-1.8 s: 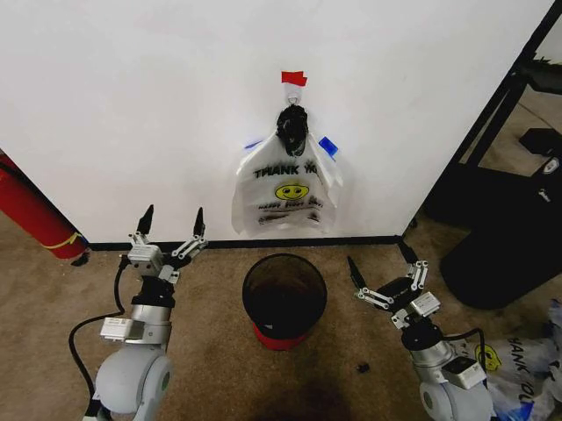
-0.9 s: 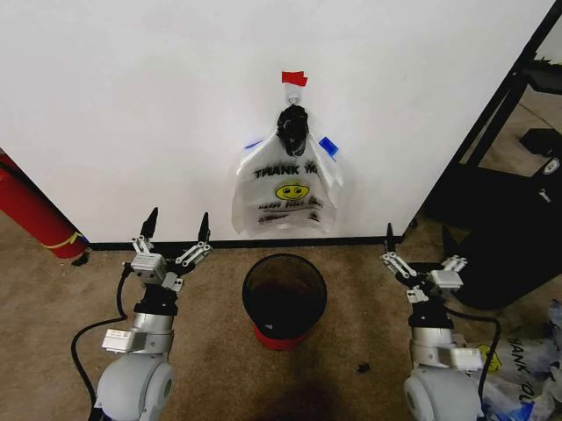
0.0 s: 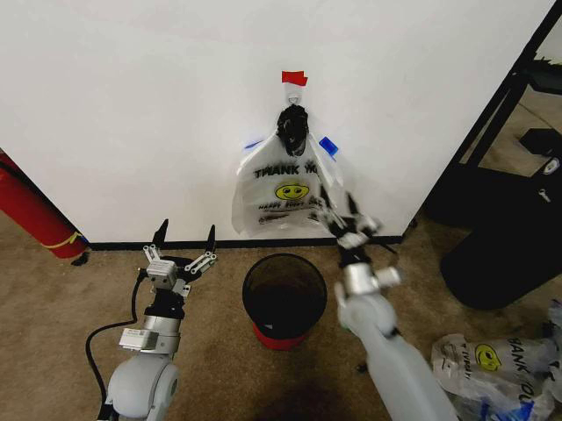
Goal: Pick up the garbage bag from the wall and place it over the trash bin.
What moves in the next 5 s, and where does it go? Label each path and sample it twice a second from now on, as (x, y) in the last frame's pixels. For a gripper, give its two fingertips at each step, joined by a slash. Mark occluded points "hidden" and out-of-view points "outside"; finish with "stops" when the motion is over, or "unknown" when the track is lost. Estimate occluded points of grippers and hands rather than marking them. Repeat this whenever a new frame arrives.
white plastic bag with blue handles: (288, 182) (288, 182) (288, 182) (288, 183) (291, 185) (299, 189) (304, 202) (307, 221) (310, 221) (303, 203) (301, 203)
robot's left gripper: (168, 222)/(211, 227) (162, 225)/(205, 229) (164, 227)/(207, 231) (162, 227)/(205, 231) (165, 228)/(208, 232) (179, 230)/(220, 235) (178, 235)/(220, 239) (182, 240)/(223, 244) (179, 237)/(221, 242) stops
robot's right gripper: (339, 190)/(319, 184) (293, 164)/(280, 153) (296, 153)/(288, 143) (296, 144)/(295, 143) (303, 166)/(303, 166) (316, 218)/(316, 218) (321, 260)/(321, 260) (326, 303)/(326, 303) (326, 308)/(326, 308) (328, 277)/(320, 287) (344, 287)/(336, 324)

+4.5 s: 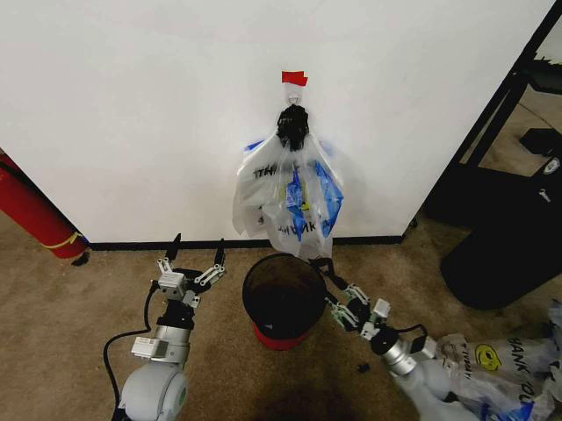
robot's left gripper: (181, 236)/(221, 240) (178, 236)/(218, 239) (179, 236)/(219, 239) (179, 238)/(219, 242) (172, 239)/(212, 242) (176, 239)/(216, 242) (175, 240)/(215, 243) (233, 227)/(267, 232) (277, 215)/(307, 221) (278, 201)/(307, 207) (286, 202)/(308, 208)
robot's right gripper: (328, 277)/(320, 287) (344, 287)/(336, 324) (351, 317)/(351, 359) (354, 224)/(329, 236) (327, 208)/(301, 219) (325, 208)/(313, 214) (324, 207)/(323, 207) (333, 209)/(333, 209) stops

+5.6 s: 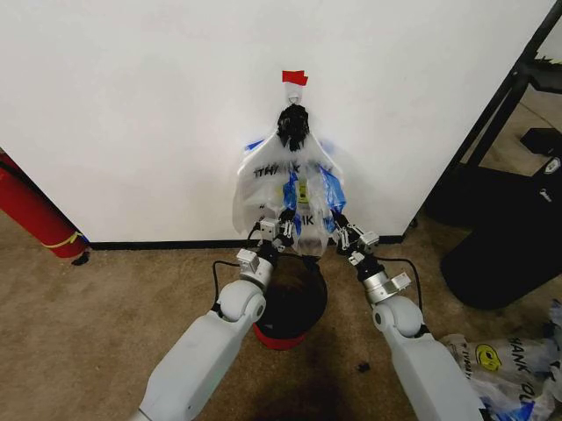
white plastic bag with blue handles: (304, 203) (304, 210) (295, 217) (288, 228) (290, 244) (292, 252) (292, 257) (287, 274) (282, 291) (276, 303) (276, 310)
robot's left gripper: (291, 207)/(296, 208) (263, 220)/(264, 220) (225, 229)/(225, 229) (216, 210)/(216, 210) (226, 226)/(226, 226) (237, 251)/(237, 251) (230, 264)/(230, 264) (218, 262)/(218, 262) (227, 267)/(227, 267) (213, 290)/(214, 290) (205, 306)/(205, 306)
robot's right gripper: (333, 211)/(333, 211) (346, 235)/(346, 235) (355, 263)/(354, 263) (342, 246)/(342, 246) (343, 244)/(343, 245) (341, 246)/(341, 246) (348, 244)/(348, 244) (336, 257)/(336, 257) (328, 290)/(328, 290) (326, 324)/(326, 324) (334, 344)/(334, 344)

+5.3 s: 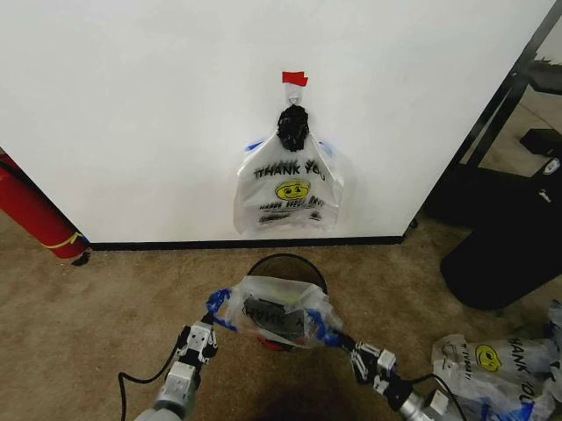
white plastic bag with blue handles: (276, 313) (278, 310) (279, 312) (281, 313) (280, 314) (280, 314) (280, 314) (283, 307) (287, 300) (293, 301) (293, 309)
black mesh trash bin with red base: (284, 301) (284, 301) (284, 301) (284, 301) (284, 301) (284, 301) (284, 301) (282, 293) (279, 285) (276, 297) (274, 306)
robot's left gripper: (212, 312)/(212, 312) (218, 310)/(218, 310) (218, 316)/(220, 317) (207, 327)/(223, 345) (211, 290)/(236, 323) (262, 235)/(284, 262) (281, 249)/(295, 274) (279, 256)/(286, 266) (267, 258)/(267, 258) (241, 282)/(241, 282) (244, 301)/(244, 301)
robot's right gripper: (335, 336)/(335, 336) (339, 310)/(339, 310) (337, 311)/(334, 312) (351, 328)/(339, 352) (371, 293)/(354, 330) (407, 226)/(370, 238) (414, 238)/(375, 249) (402, 249)/(363, 262) (394, 250)/(356, 265) (388, 255)/(351, 272) (386, 258)/(348, 275)

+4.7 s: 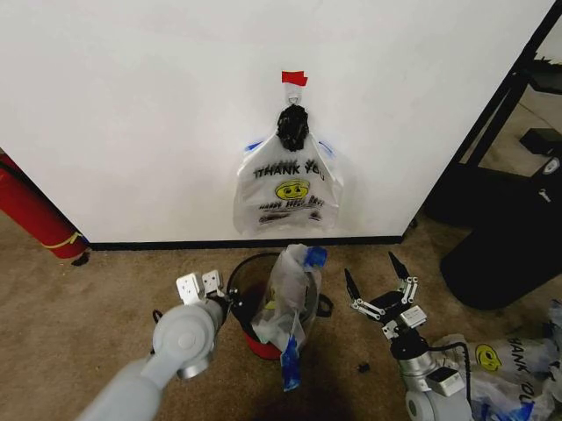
robot's left gripper: (236, 294)/(236, 294) (241, 301)/(241, 301) (231, 278)/(250, 276) (278, 273)/(312, 292) (287, 276)/(317, 300) (303, 280)/(327, 315) (287, 275)/(305, 308) (279, 281)/(293, 295) (269, 283)/(269, 283) (253, 305)/(253, 305) (249, 305)/(249, 305)
robot's right gripper: (386, 255)/(348, 273) (386, 258)/(348, 276) (382, 257)/(344, 274) (398, 262)/(361, 272) (390, 262)/(354, 272) (389, 264)/(353, 273) (387, 263)/(350, 272) (379, 266)/(344, 277) (350, 279)/(322, 294) (322, 290)/(297, 291) (314, 289)/(290, 290)

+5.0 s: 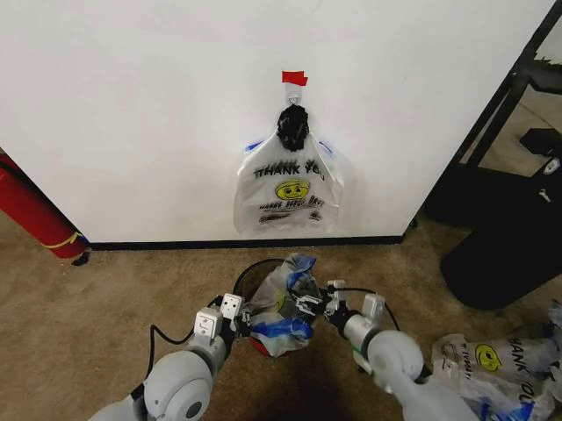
white plastic bag with blue handles: (283, 305) (282, 304) (284, 300) (289, 298) (293, 296) (298, 294) (292, 304) (291, 308) (291, 303) (297, 293) (304, 283)
black mesh trash bin with red base: (276, 306) (274, 306) (278, 300) (287, 296) (296, 292) (305, 288) (296, 292) (296, 294) (299, 292) (305, 284) (311, 276)
robot's left gripper: (249, 305)/(249, 305) (249, 305)/(249, 305) (251, 300)/(251, 300) (243, 282)/(244, 282) (228, 282)/(243, 287) (252, 266)/(283, 291) (253, 256)/(278, 275) (274, 261)/(282, 267) (264, 250)/(264, 250) (252, 241)/(252, 241) (232, 234)/(247, 238)
robot's right gripper: (314, 289)/(290, 290) (309, 289)/(294, 289) (307, 289)/(304, 289) (331, 274)/(331, 274) (346, 266)/(346, 266) (337, 263)/(337, 263) (326, 266)/(326, 266) (325, 268)/(325, 268) (327, 265)/(327, 265) (324, 264)/(324, 264) (335, 269)/(335, 269)

